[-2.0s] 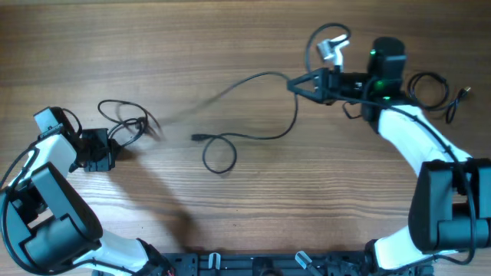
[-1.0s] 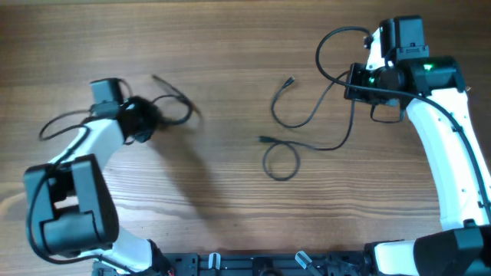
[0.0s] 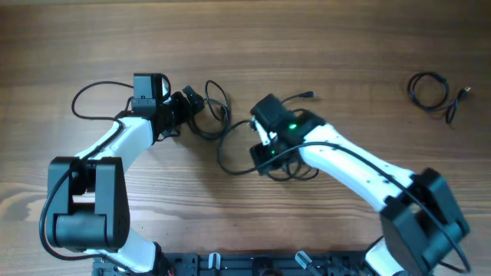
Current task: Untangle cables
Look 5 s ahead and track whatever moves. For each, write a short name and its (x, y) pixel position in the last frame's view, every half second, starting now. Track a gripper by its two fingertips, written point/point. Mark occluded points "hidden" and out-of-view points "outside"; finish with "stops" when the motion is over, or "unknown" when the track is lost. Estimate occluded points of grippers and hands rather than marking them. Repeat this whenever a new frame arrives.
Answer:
long black cable: (298, 144) (296, 140) (315, 140) (315, 138) (315, 138) (326, 129) (373, 114) (439, 114) (435, 122) (434, 138) (417, 149)
robot's right gripper: (256, 166)/(275, 158) (268, 153)/(281, 146) (288, 154)/(294, 152) (290, 155)/(290, 155) (289, 155)/(290, 155) (290, 155)/(290, 155) (334, 101)/(334, 101) (445, 91)/(446, 91) (377, 110)/(413, 122) (343, 107)/(362, 139) (343, 86)/(353, 124)

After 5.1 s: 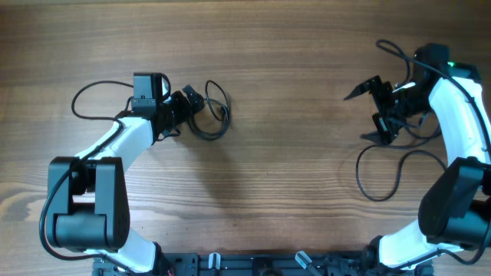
coiled black cable: (211, 115) (211, 115) (211, 115) (235, 115) (276, 114) (303, 117) (305, 116) (304, 116) stops
robot's left gripper: (178, 116)/(203, 99) (158, 117)/(183, 99) stops
robot's right gripper: (346, 101)/(362, 136) (293, 106)/(322, 128) (202, 97)/(229, 102) (231, 94)/(231, 94) (301, 124)/(301, 125) (302, 117)/(330, 119) (284, 116)/(315, 116) (310, 99)/(345, 110) (264, 116)/(292, 112) (279, 128)/(285, 126) (309, 113)/(309, 113)

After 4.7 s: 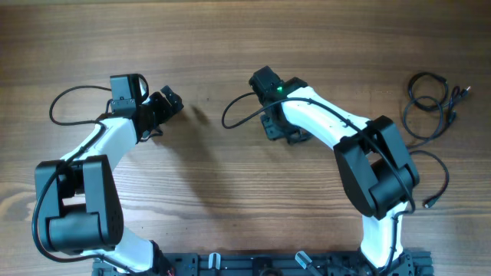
coiled black cable: (299, 117) (301, 116) (382, 88) (387, 98) (387, 98) (387, 98) (387, 98) (387, 98) (391, 99) stops
robot's right gripper: (284, 131)/(285, 131) (325, 104)/(325, 104) (419, 69)/(419, 69) (386, 73)/(429, 76) (359, 73)/(399, 77) (359, 73)/(399, 77) (359, 73)/(399, 77) (368, 61)/(411, 66) (400, 46)/(454, 55) (387, 50)/(442, 56) (367, 48)/(416, 52)

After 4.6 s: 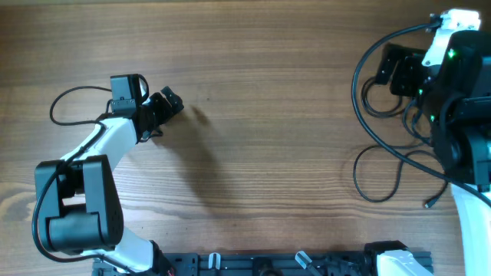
robot's left gripper: (156, 119)/(181, 100) (157, 119)/(181, 100) (157, 119)/(181, 100) (157, 119)/(181, 100) (157, 119)/(181, 100) (157, 119)/(181, 100) (157, 119)/(181, 100) (157, 119)/(181, 100) (157, 119)/(181, 100) (146, 97)/(172, 78) (188, 94)/(220, 85)
robot's right gripper: (386, 46)/(440, 52) (363, 58)/(410, 60) (362, 87)/(409, 86) (360, 129)/(403, 126) (339, 146)/(381, 138) stops

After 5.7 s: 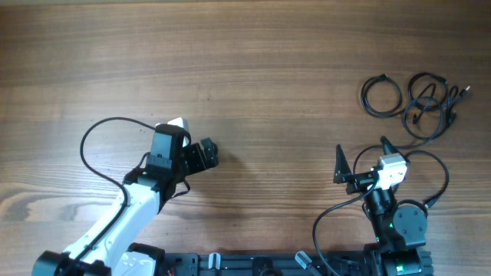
robot's left gripper: (186, 155)/(217, 146) (187, 139)/(219, 145) (183, 156)/(215, 163) (165, 146)/(202, 157) (160, 145)/(198, 155) (144, 145)/(183, 149) stops

